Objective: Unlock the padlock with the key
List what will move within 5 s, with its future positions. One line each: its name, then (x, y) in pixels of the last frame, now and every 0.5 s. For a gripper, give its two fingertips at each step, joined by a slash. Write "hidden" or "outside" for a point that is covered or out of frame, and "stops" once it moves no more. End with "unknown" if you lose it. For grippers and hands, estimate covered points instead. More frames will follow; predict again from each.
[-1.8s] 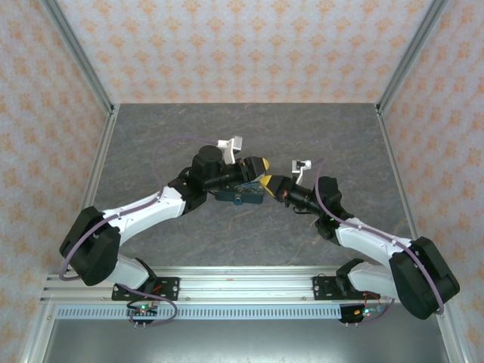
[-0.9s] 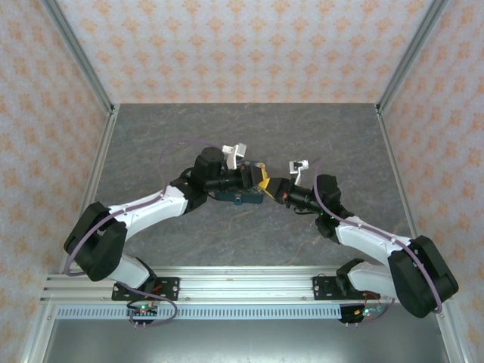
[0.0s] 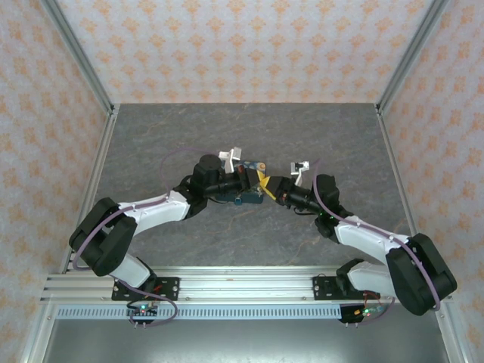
robot's left gripper: (263, 177)/(263, 177) (251, 171)/(251, 171) (252, 170)/(252, 170) (252, 167)/(252, 167) (252, 166)/(252, 166) (252, 166)/(252, 166) (251, 166)/(251, 166) (227, 165)/(236, 152) (219, 196)/(233, 190) (225, 207)/(237, 207) (233, 199)/(244, 201)
robot's right gripper: (261, 182)/(263, 185) (283, 174)/(284, 180) (267, 169)/(270, 176) (256, 169)/(258, 175) (254, 171)/(256, 175) (254, 173)/(255, 173) (255, 173)/(255, 173) (259, 180)/(259, 180) (260, 183)/(260, 183) (252, 180)/(252, 180) (254, 176)/(254, 176)

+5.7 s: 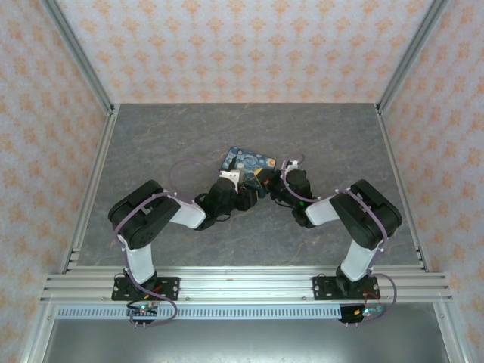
blue Starry Night box: (247, 172) (250, 171) (251, 168) (252, 168) (254, 167) stops
robot's left gripper: (247, 193)/(256, 194) (247, 190)/(257, 189) (249, 188)/(258, 185) (248, 188)/(255, 183) (247, 188)/(253, 183) (248, 186)/(253, 181) (247, 185)/(252, 181) (243, 182)/(249, 177) (223, 165)/(236, 160) (225, 130)/(240, 127) (230, 154)/(244, 151)
robot's right gripper: (256, 173)/(256, 173) (258, 171)/(258, 171) (258, 170)/(258, 171) (258, 170)/(258, 170) (257, 170)/(257, 170) (257, 170)/(257, 170) (257, 170)/(257, 170) (256, 169)/(256, 169) (260, 168)/(260, 168) (294, 171)/(294, 172) (289, 172)/(289, 173)

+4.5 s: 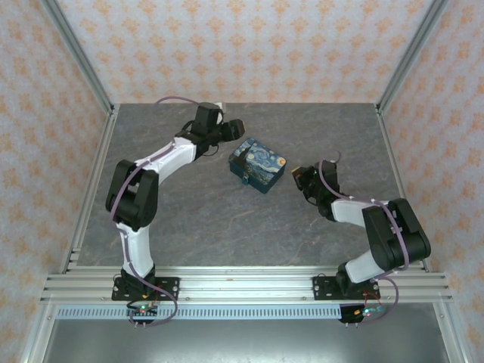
blue Starry Night box: (257, 165) (256, 166) (249, 172) (244, 178) (244, 178) (243, 178) (243, 177) stops
small padlock: (245, 180) (245, 182) (243, 191) (243, 197) (243, 197) (243, 197) (242, 197) hidden hidden hidden hidden
robot's left gripper: (225, 130)/(240, 127) (230, 154)/(244, 152) (223, 173)/(237, 169) (201, 173)/(218, 166) (223, 199)/(241, 199) (235, 204)/(251, 208) (238, 199)/(254, 204) (245, 195)/(261, 199) (245, 193)/(259, 192) (245, 192)/(256, 189) (245, 191)/(253, 188)
robot's right gripper: (294, 172)/(294, 172) (289, 172)/(289, 172) (277, 170)/(277, 170) (287, 169)/(287, 170) (260, 165)/(260, 165) (257, 168)/(257, 168) stops

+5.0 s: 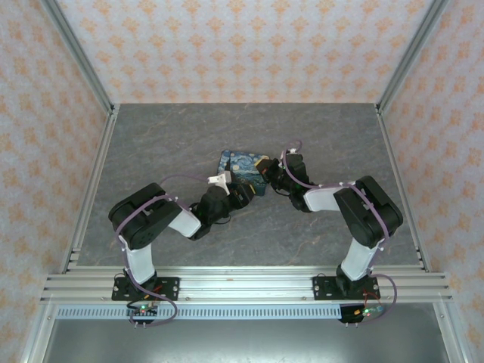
robot's left gripper: (245, 191)/(253, 188) (245, 191)/(250, 189) (245, 192)/(247, 191) (244, 192)/(245, 191) (244, 190)/(245, 189) (248, 186)/(249, 186) (249, 182)/(249, 181) stops
robot's right gripper: (257, 165)/(257, 165) (257, 165)/(257, 165) (256, 165)/(257, 165) (262, 174)/(262, 174) (269, 204)/(269, 204) (270, 198)/(270, 198) (271, 191)/(271, 191) (262, 189)/(262, 189) (258, 185)/(258, 185) stops

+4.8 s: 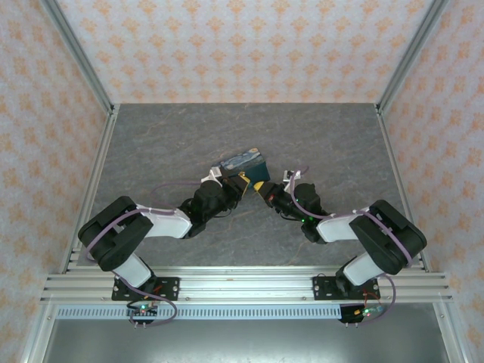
blue Starry Night box: (241, 170) (240, 170) (239, 172) (239, 172) (239, 172) (238, 171) (237, 169) (236, 169) (234, 167) stops
robot's right gripper: (256, 186)/(256, 186) (255, 184)/(255, 184) (255, 184)/(255, 184) (256, 191)/(256, 191) (254, 187)/(254, 187) (253, 186)/(253, 186) (253, 184)/(253, 184) (253, 185)/(253, 185) (250, 185)/(250, 185) (249, 179)/(249, 179) (251, 179)/(251, 179)

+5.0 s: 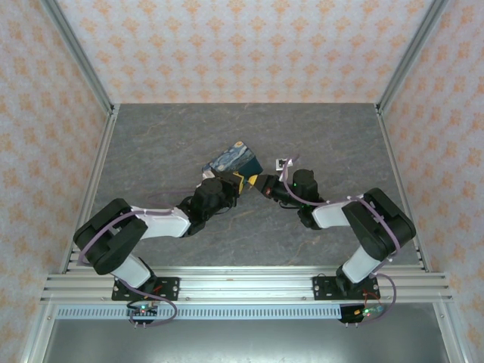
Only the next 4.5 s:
blue Starry Night box: (232, 167) (233, 170) (225, 170) (229, 174) (234, 178) (240, 177) (243, 177) (244, 177) (246, 178) (247, 180)
small padlock: (240, 179) (241, 181) (236, 178) (240, 181) (244, 188) (250, 187) (251, 188) (252, 190) (252, 195) (252, 201)
small silver key: (250, 186) (250, 187) (244, 183) (247, 188) (251, 196) (256, 197) (257, 197) hidden hidden (253, 216)
robot's left gripper: (243, 180)/(243, 178) (243, 182)/(244, 181) (240, 180)/(240, 178) (243, 184)/(243, 183) (245, 191)/(246, 189) (251, 190)/(252, 189) (253, 191)/(254, 190) (253, 192)/(254, 191) (254, 196)/(255, 195) (251, 207)/(259, 203)
robot's right gripper: (251, 180)/(251, 180) (251, 181)/(252, 181) (244, 177)/(244, 177) (249, 181)/(256, 187) (267, 194)/(277, 196) (260, 206)/(271, 202) (255, 203)/(266, 198) (258, 199)/(258, 199) (264, 196)/(277, 193) (262, 205)/(274, 207)

